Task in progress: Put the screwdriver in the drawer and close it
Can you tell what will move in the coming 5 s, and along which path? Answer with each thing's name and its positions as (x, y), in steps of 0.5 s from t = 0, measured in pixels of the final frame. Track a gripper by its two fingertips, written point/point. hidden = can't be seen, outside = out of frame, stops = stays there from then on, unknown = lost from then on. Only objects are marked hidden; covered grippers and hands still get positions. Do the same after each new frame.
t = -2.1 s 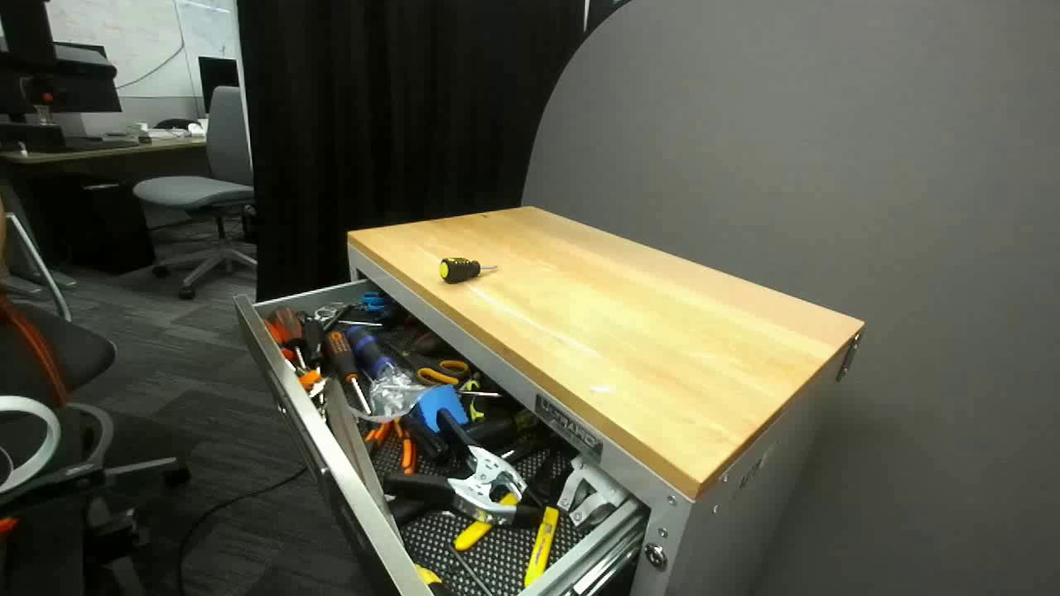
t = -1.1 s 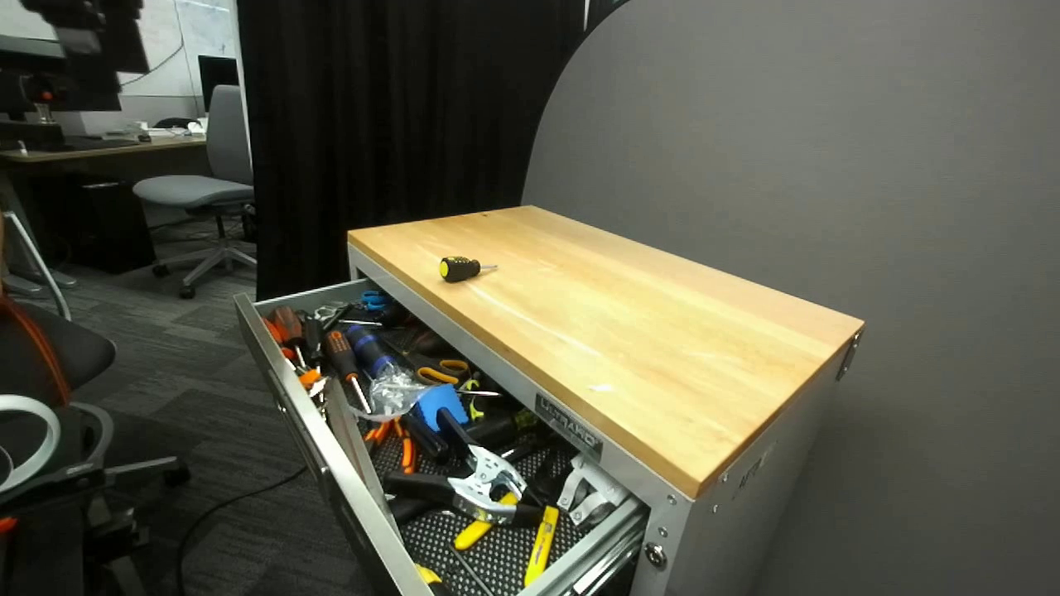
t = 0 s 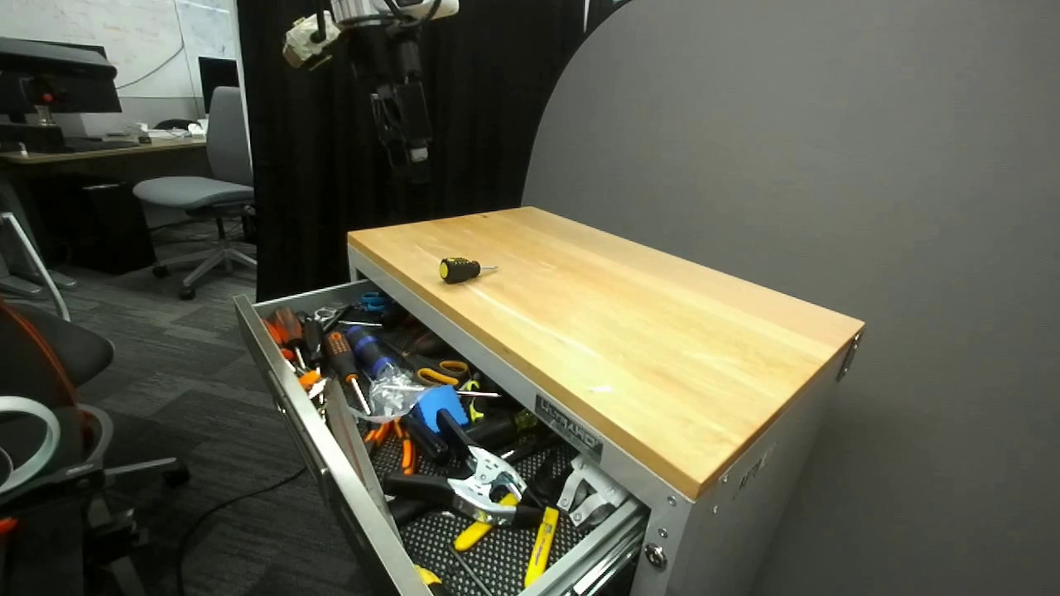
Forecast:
stubby black and yellow screwdriver: (464, 270) (464, 270) (464, 270) (464, 270) (464, 270) (462, 272) (417, 273) (360, 309) (354, 344) stops
gripper: (425, 181)/(406, 177) (430, 181)/(412, 175) (432, 199)/(415, 191) (451, 236)/(434, 224) (476, 270)/(459, 260) (472, 281)/(466, 276) (424, 285)/(420, 281) (357, 300)/(359, 294) (299, 323)/(301, 306) (228, 362)/(225, 340) (234, 377)/(234, 371)

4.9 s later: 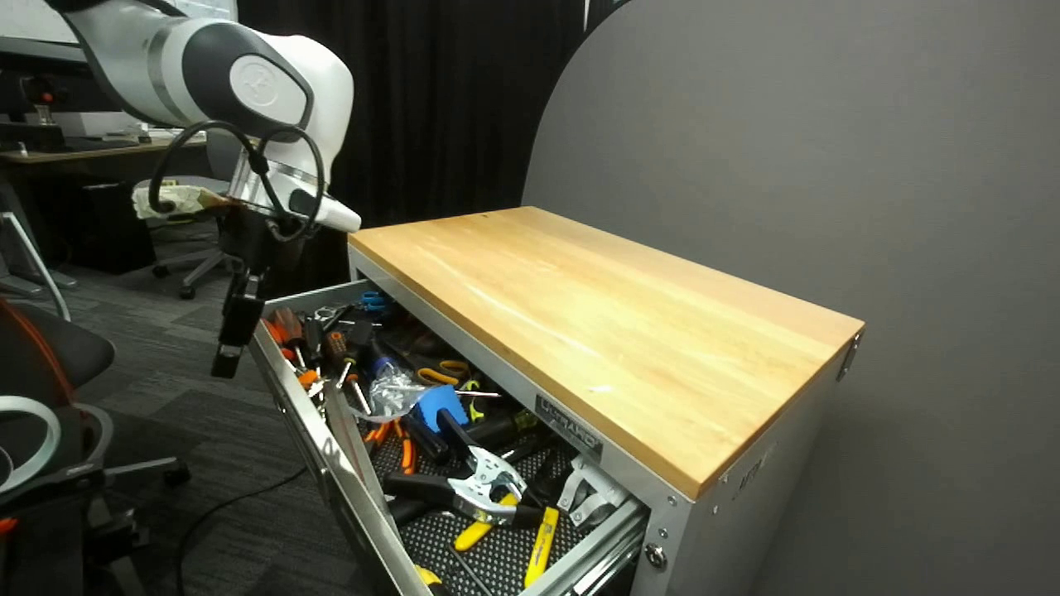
stubby black and yellow screwdriver: (354, 344) (354, 344) (354, 344) (377, 338) (404, 333) (416, 331) (415, 333) stops
metal tool drawer: (427, 434) (427, 434) (427, 434) (450, 427) (479, 420) (490, 416) stops
gripper: (225, 377)/(226, 369) (266, 377)/(267, 376) (257, 399)/(258, 398) (295, 380)/(295, 379) (339, 349)/(339, 348) (374, 322)/(374, 322) (402, 311)/(401, 311) (393, 333)/(392, 332) (391, 319)/(389, 315) (367, 258)/(363, 252) (283, 331)/(280, 319)

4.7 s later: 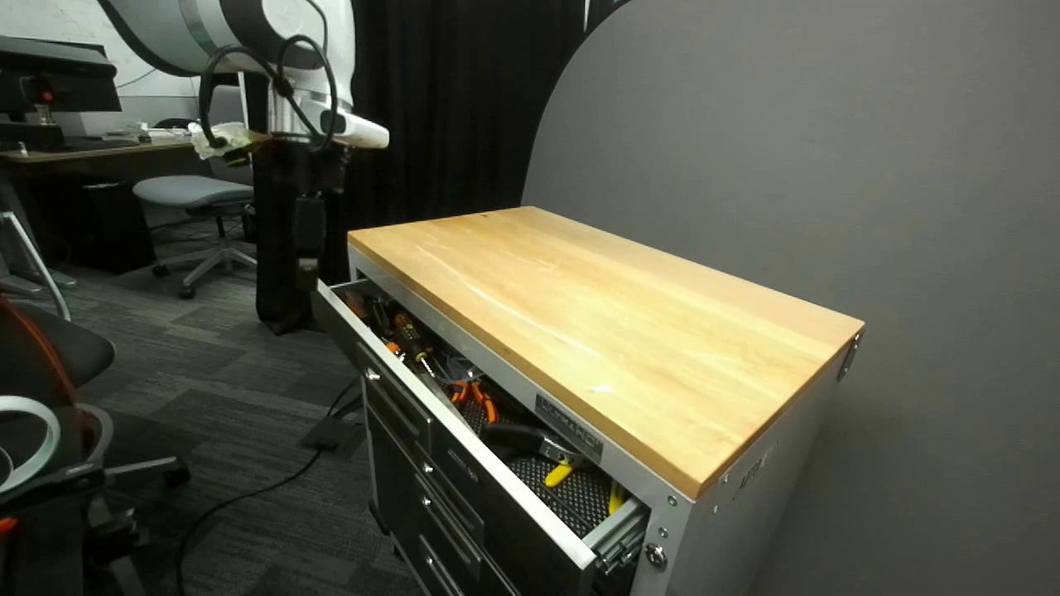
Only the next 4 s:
metal tool drawer: (487, 417) (489, 417) (491, 416) (504, 411) (522, 406) (527, 404) stops
gripper: (313, 288)/(310, 278) (295, 345)/(291, 336) (337, 342)/(337, 342) (360, 343)/(359, 342) (379, 338)/(378, 337) (390, 334)/(389, 334) (381, 337)/(375, 334) (329, 306)/(314, 292) (313, 250)/(296, 232)

